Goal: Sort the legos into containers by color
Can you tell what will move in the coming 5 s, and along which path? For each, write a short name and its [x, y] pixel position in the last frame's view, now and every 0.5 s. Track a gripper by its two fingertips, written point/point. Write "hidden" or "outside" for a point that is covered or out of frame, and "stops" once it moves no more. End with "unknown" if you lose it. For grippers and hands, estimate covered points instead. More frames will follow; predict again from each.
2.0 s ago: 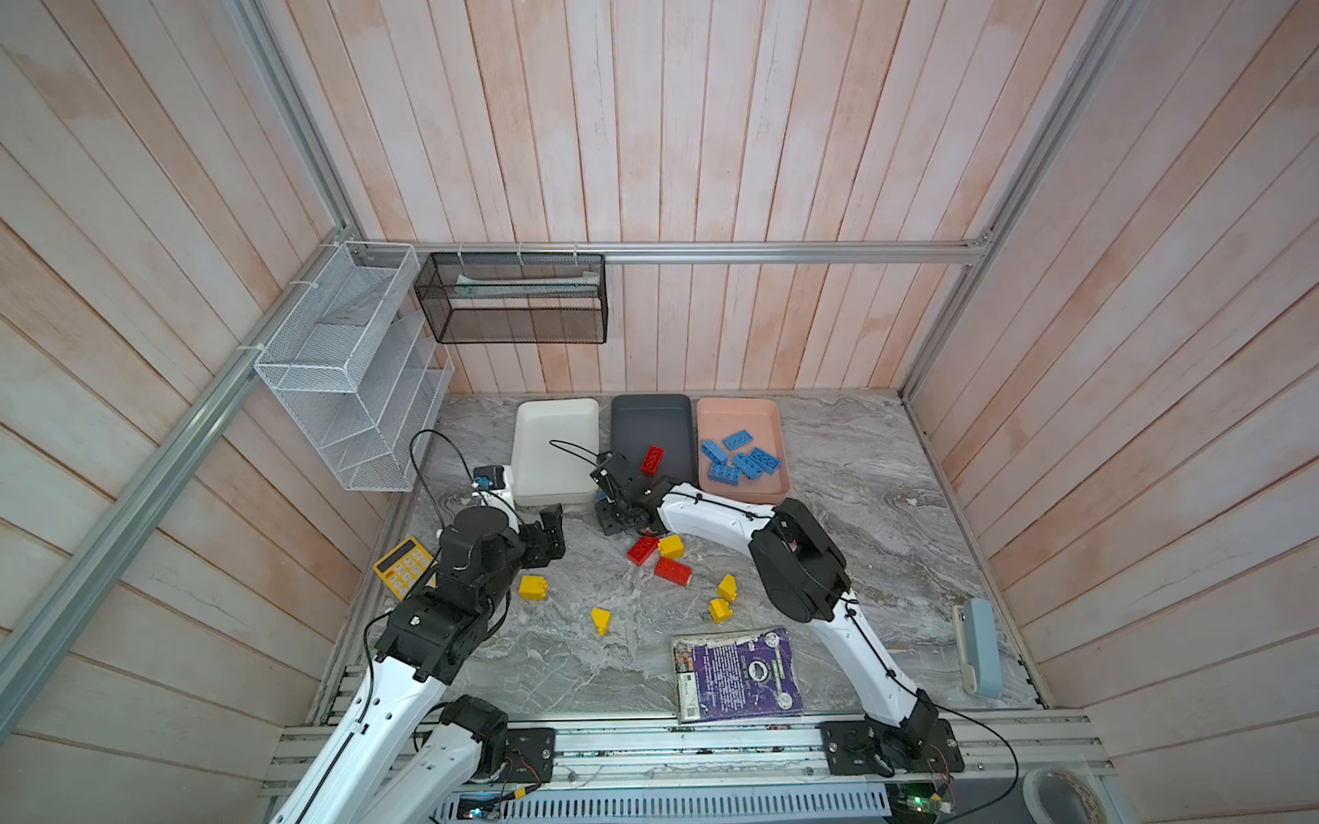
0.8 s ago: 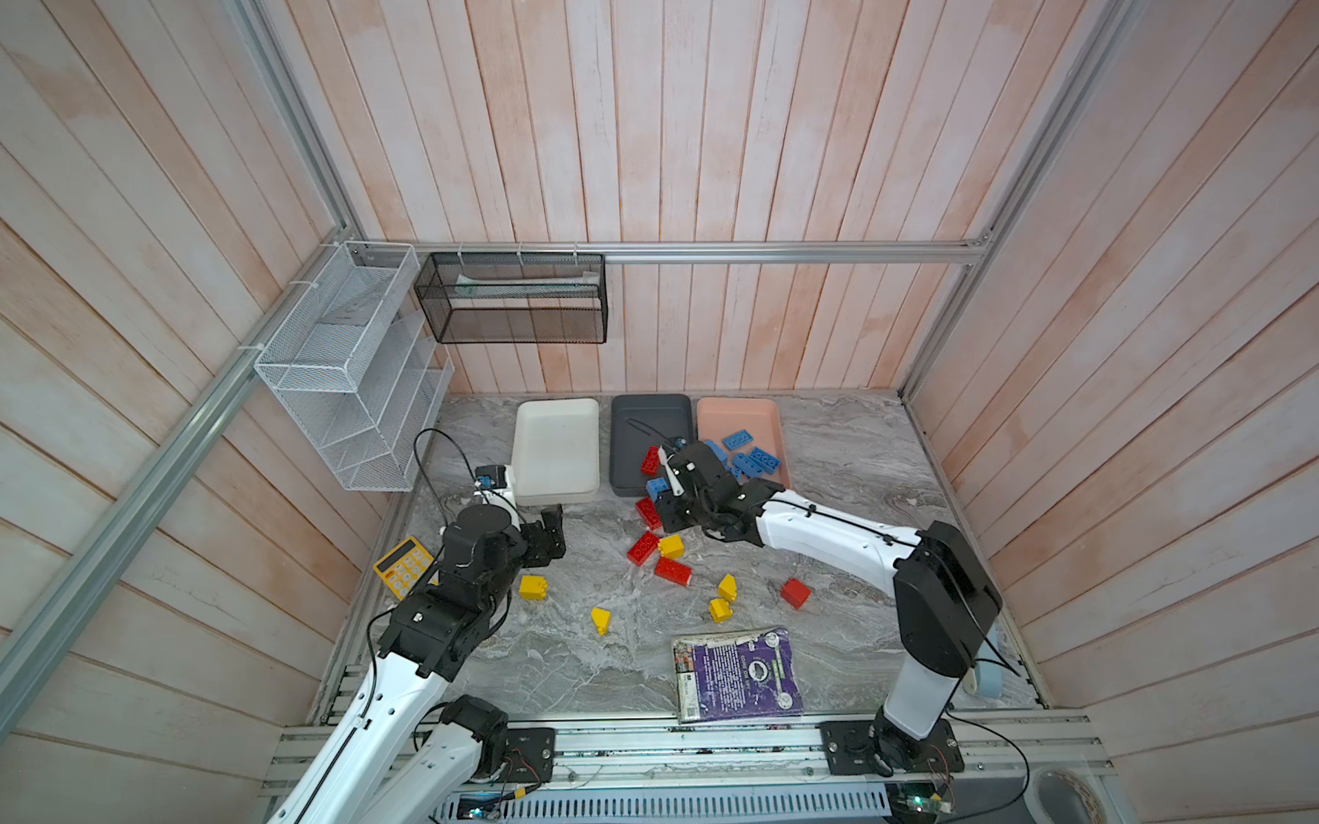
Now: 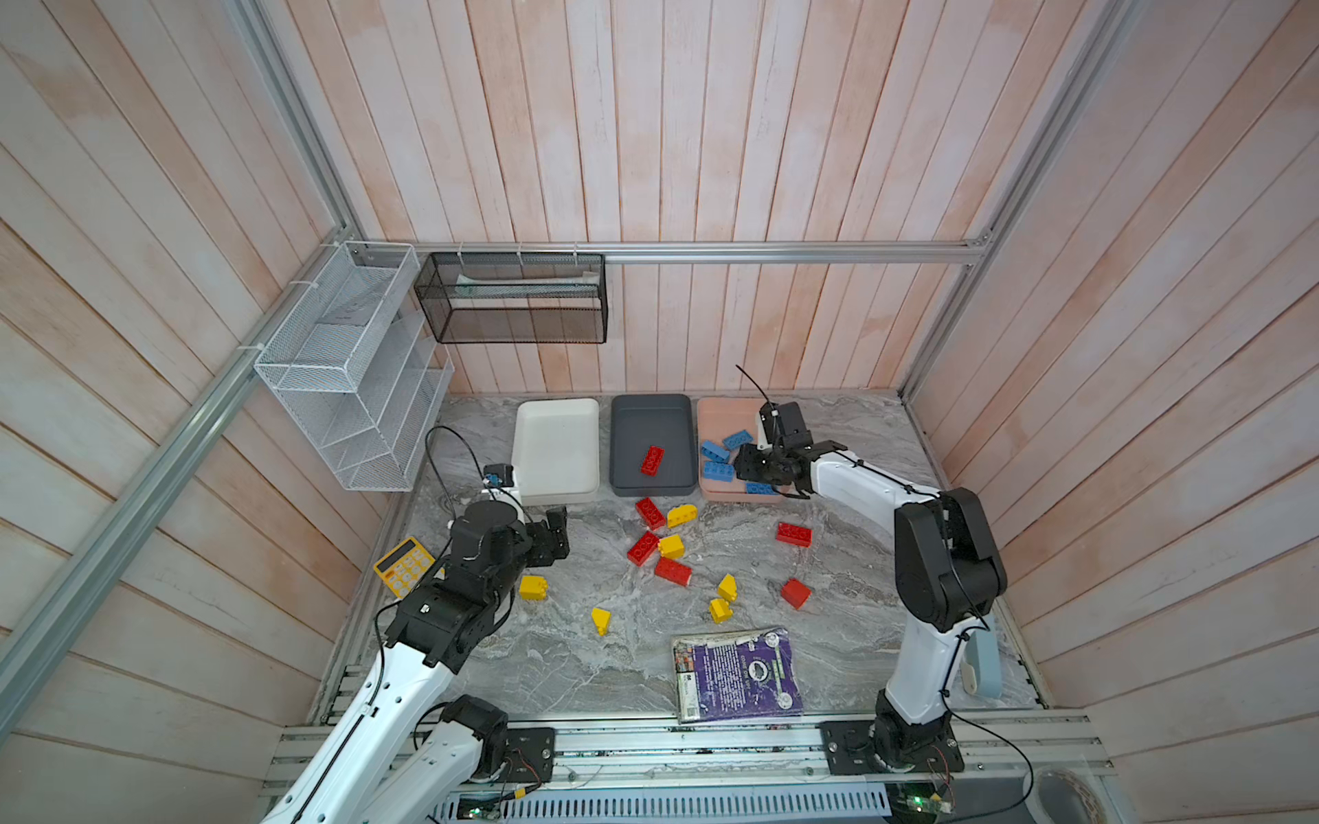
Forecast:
long red lego brick: [643, 548] [643, 548] [643, 548] hidden hidden hidden hidden hidden hidden hidden [631, 451]
robot's left gripper: [514, 515]/[565, 511] [536, 520]/[584, 521] [596, 541]/[639, 553] [619, 551]/[649, 564] [620, 551]/[647, 565] [630, 552]/[645, 560] [632, 546]/[646, 553] [648, 481]/[663, 487] [634, 435]/[647, 437] [629, 439]/[647, 441] [624, 421]/[653, 425]
robot's right gripper: [734, 464]/[754, 467] [736, 457]/[763, 462] [722, 507]/[749, 507] [742, 530]/[769, 529] stops

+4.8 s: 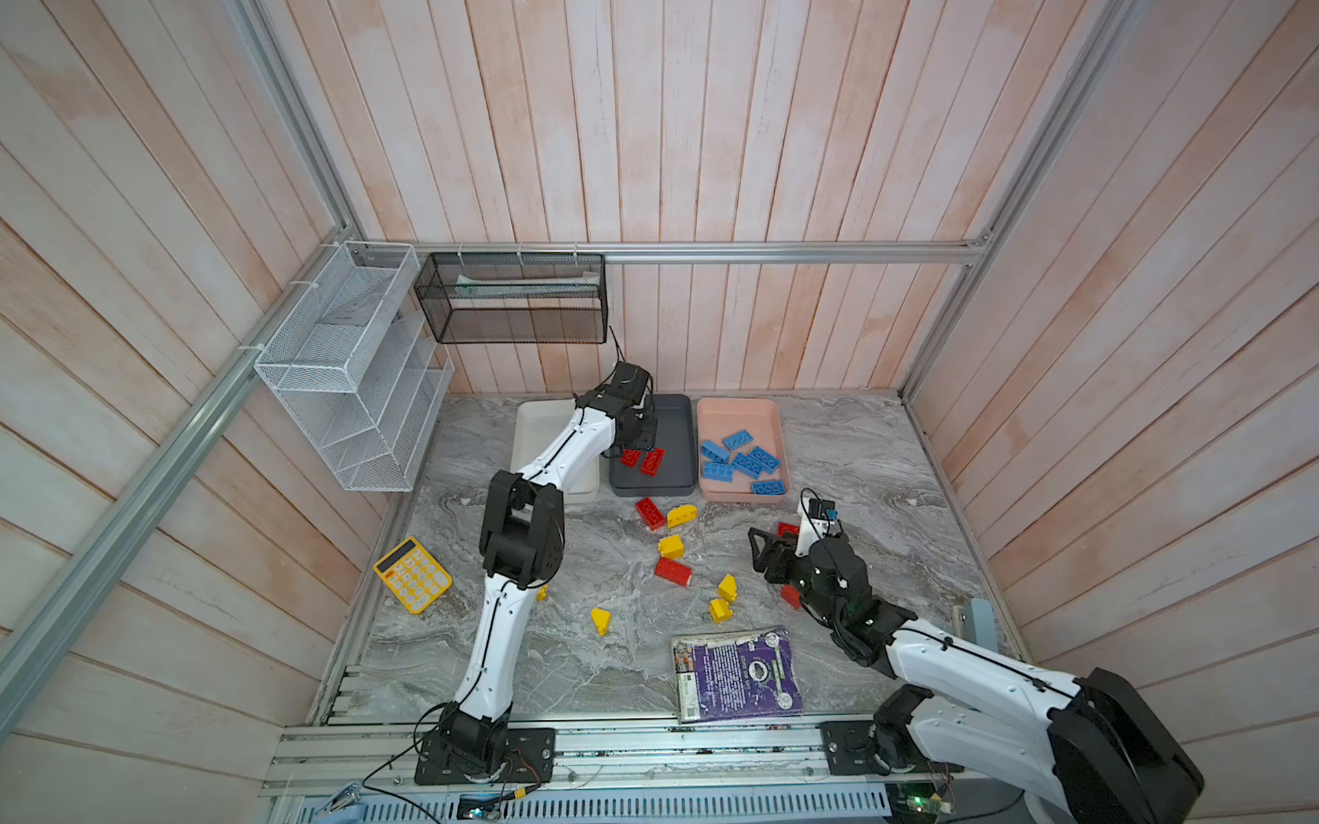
long red lego brick: [672, 571] [672, 571] [672, 571] [672, 571] hidden hidden hidden [657, 539] [653, 496] hidden hidden
robot's left gripper: [626, 435]/[652, 438] [615, 409]/[648, 412] [580, 447]/[614, 448] [544, 485]/[583, 489] [537, 494]/[576, 497] [536, 495]/[575, 499] [533, 495]/[573, 498] [508, 493]/[550, 493] [494, 492]/[537, 489] [499, 492]/[542, 490] [505, 492]/[547, 490]
robot's right gripper: [751, 531]/[782, 534] [729, 511]/[761, 508] [679, 556]/[710, 542] [660, 579]/[690, 558] [655, 585]/[684, 563] [664, 579]/[679, 566] [666, 578]/[678, 568] [644, 547]/[657, 538] [641, 497]/[655, 491] [646, 465]/[659, 461] [647, 442]/[669, 437]

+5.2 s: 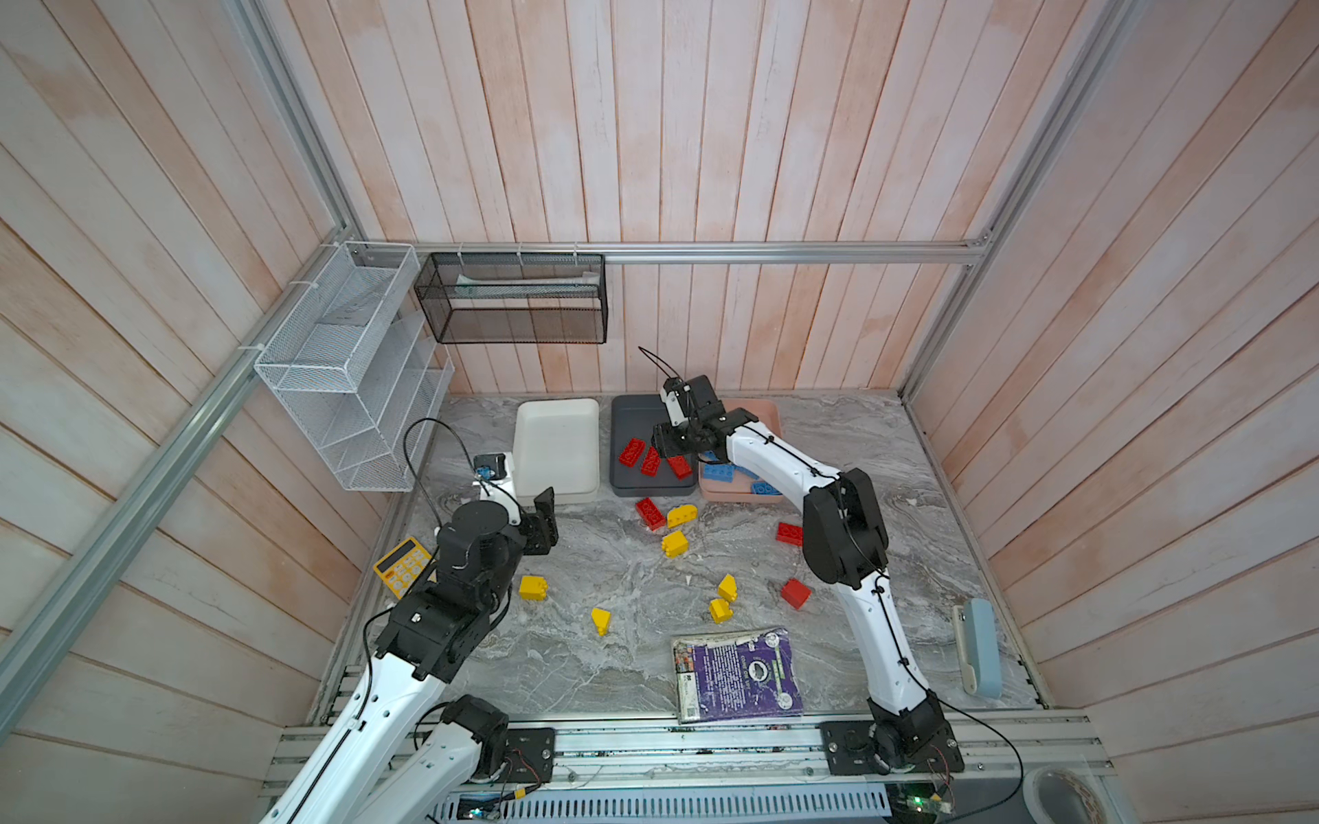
long red lego brick: [649, 513] [649, 513] [649, 513] [652, 516] [653, 518] [650, 520] [645, 521] hidden hidden [649, 449] [649, 449]
robot's left gripper: [510, 493]/[552, 491] [546, 495]/[593, 494] [587, 509]/[636, 503] [618, 513]/[660, 501] [623, 513]/[662, 501] [625, 515]/[658, 505] [631, 512]/[645, 509] [631, 485]/[646, 483] [641, 435]/[656, 433] stops
robot's right gripper: [650, 443]/[674, 438] [698, 444]/[725, 440] [767, 500]/[800, 503] [782, 522]/[813, 528] stops

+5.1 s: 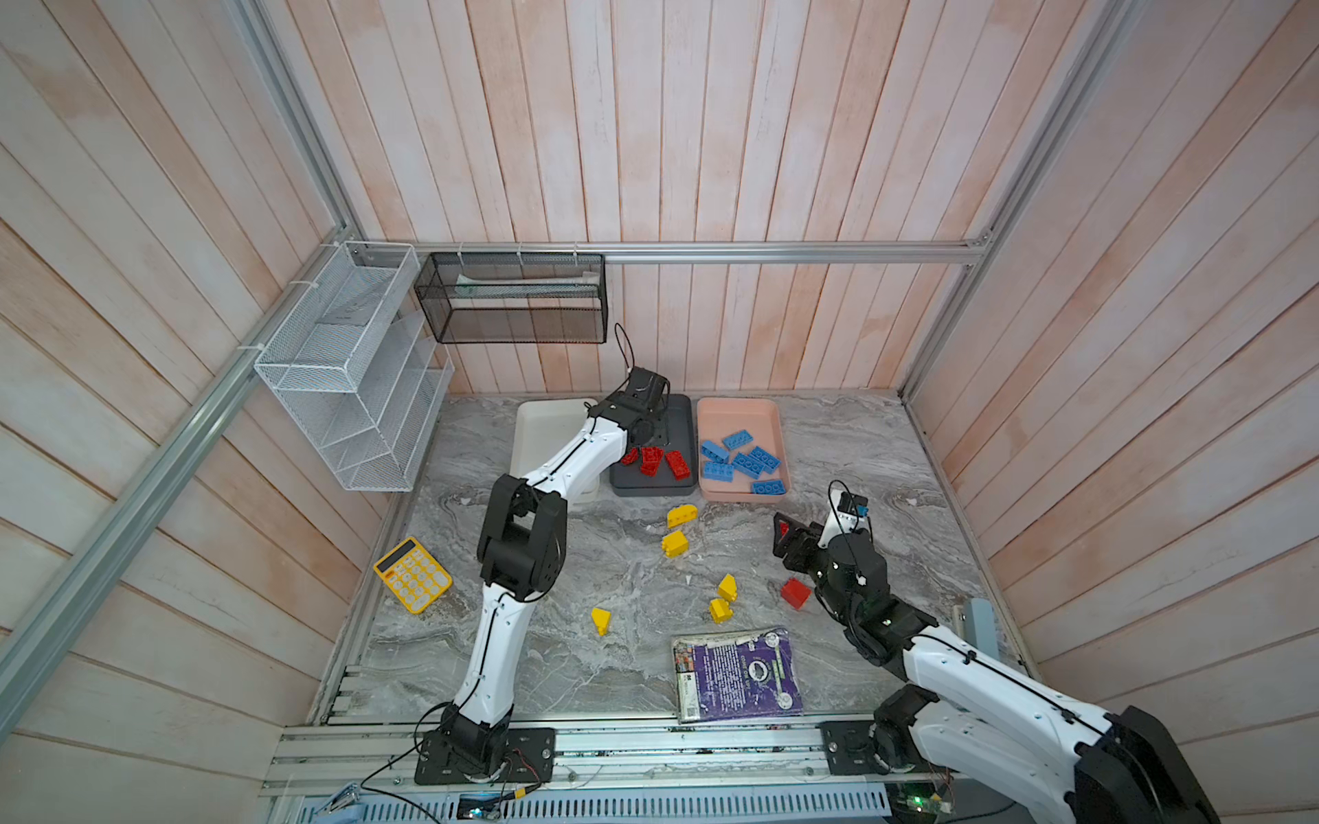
long red lego brick: [794, 534] [794, 534] hidden hidden [789, 536] hidden hidden hidden hidden hidden [657, 478]
robot's left gripper: [633, 430]/[662, 428] [599, 411]/[637, 408] [559, 453]/[602, 452] [554, 483]/[597, 483] [554, 482]/[597, 483] [554, 482]/[597, 483] [554, 484]/[597, 484] [553, 483]/[596, 484] [557, 487]/[599, 488] stops
robot's right gripper: [778, 515]/[810, 524] [788, 509]/[828, 521] [780, 539]/[825, 549] [768, 522]/[812, 531] [776, 520]/[812, 530] [768, 526]/[803, 533] [756, 533]/[787, 536] [712, 495]/[742, 496] [671, 466]/[699, 465] [645, 452]/[671, 450] [639, 451]/[672, 448]

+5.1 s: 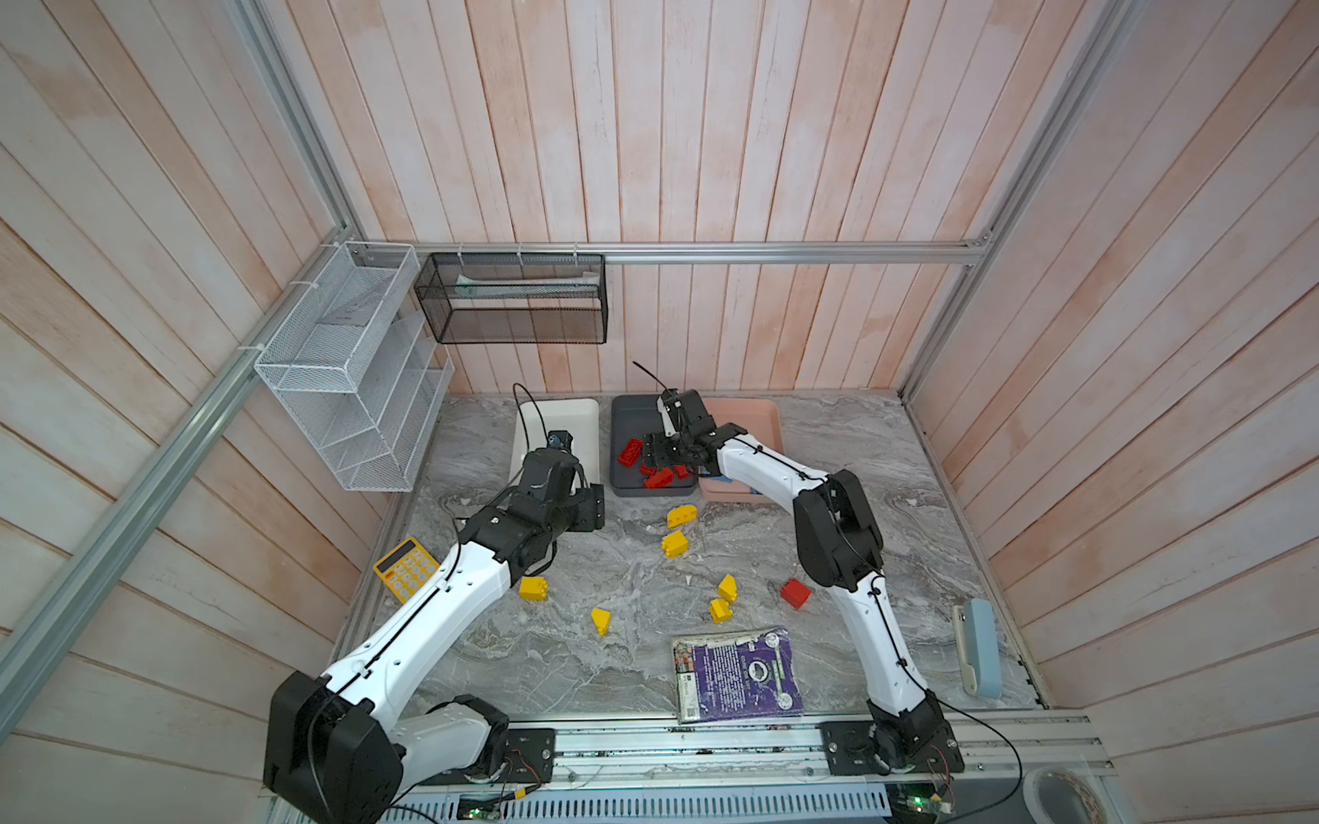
robot's left gripper: [561, 495]/[602, 496] [578, 497]/[620, 502] [661, 516]/[701, 534] [758, 553]/[796, 577] [779, 579]/[816, 605] [783, 583]/[810, 604] [783, 580]/[802, 595] [731, 500]/[752, 510] [636, 440]/[657, 442] [624, 411]/[643, 411] [622, 413]/[649, 413]
robot's right gripper: [639, 451]/[672, 447] [655, 431]/[691, 428] [756, 427]/[793, 436] [848, 429]/[879, 451] [873, 447]/[899, 473] [868, 443]/[892, 469] [865, 443]/[887, 468] [840, 438]/[861, 461] [762, 464]/[787, 476] [755, 492]/[783, 501] [749, 497]/[779, 505]

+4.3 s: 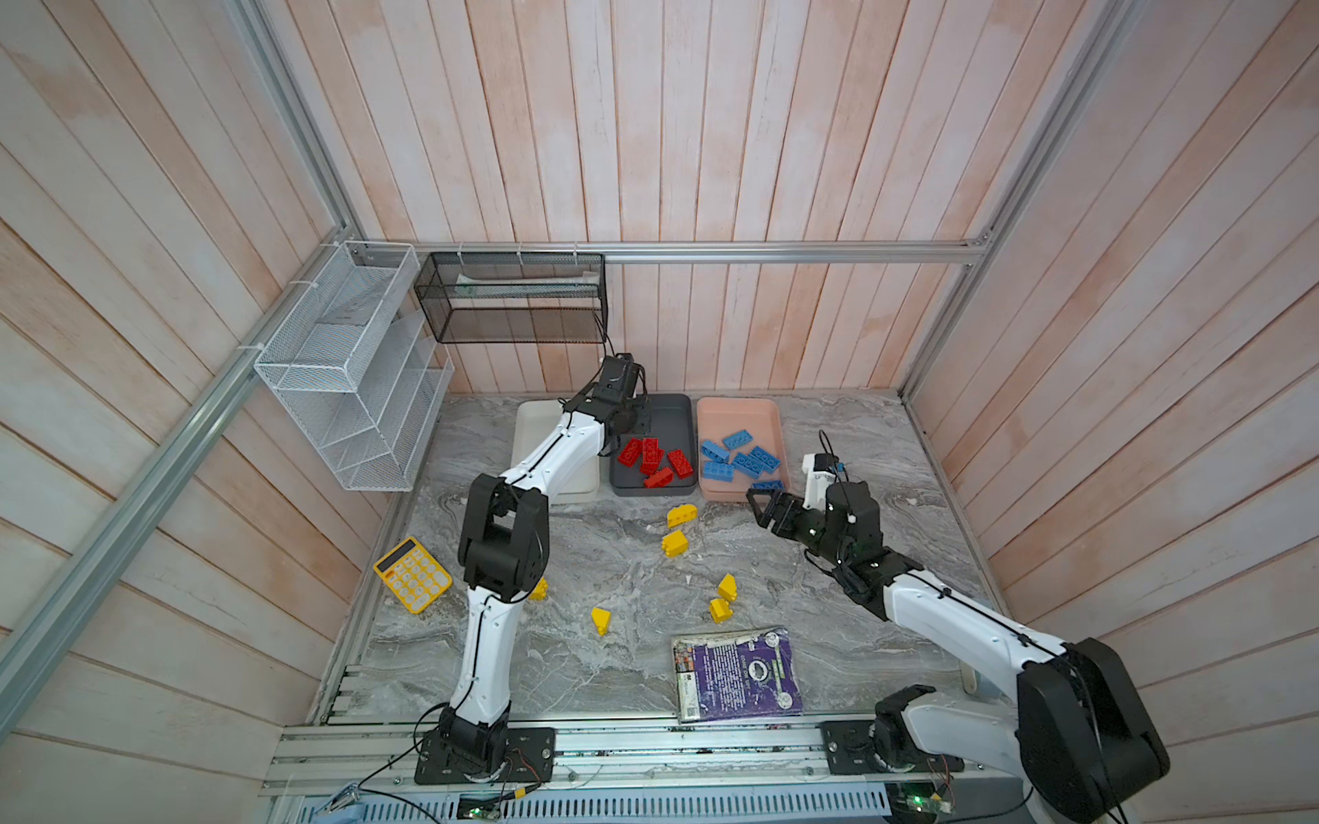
robot's left gripper: [626, 414]/[645, 414] [625, 412]/[646, 412] [618, 418]/[650, 419] [608, 371]/[644, 371] [579, 416]/[620, 416] [551, 470]/[594, 471] [550, 500]/[592, 502] [552, 499]/[593, 501] [552, 499]/[593, 501] [550, 500]/[592, 502] [512, 490]/[558, 487]
robot's right gripper: [750, 492]/[777, 501] [754, 493]/[784, 501] [732, 497]/[763, 502] [705, 505]/[740, 506] [704, 521]/[739, 520] [674, 520]/[719, 514] [666, 518]/[710, 511] [659, 515]/[700, 508] [661, 522]/[695, 514] [662, 524]/[691, 516] [640, 510]/[669, 501]

